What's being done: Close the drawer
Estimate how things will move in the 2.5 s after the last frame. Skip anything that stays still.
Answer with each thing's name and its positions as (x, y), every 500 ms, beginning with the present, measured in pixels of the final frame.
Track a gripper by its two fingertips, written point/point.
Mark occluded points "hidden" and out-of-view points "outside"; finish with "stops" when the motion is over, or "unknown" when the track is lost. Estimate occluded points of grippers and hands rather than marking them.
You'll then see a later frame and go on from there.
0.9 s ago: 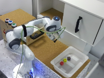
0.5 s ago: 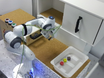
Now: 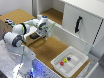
wooden drawer with black handle: (32, 33) (30, 32) stops
gripper: (47, 37)/(43, 34) (43, 34)/(39, 31) (39, 33)/(35, 30) (39, 36)/(36, 33) (40, 36)/(37, 34) (39, 35)/(38, 34)

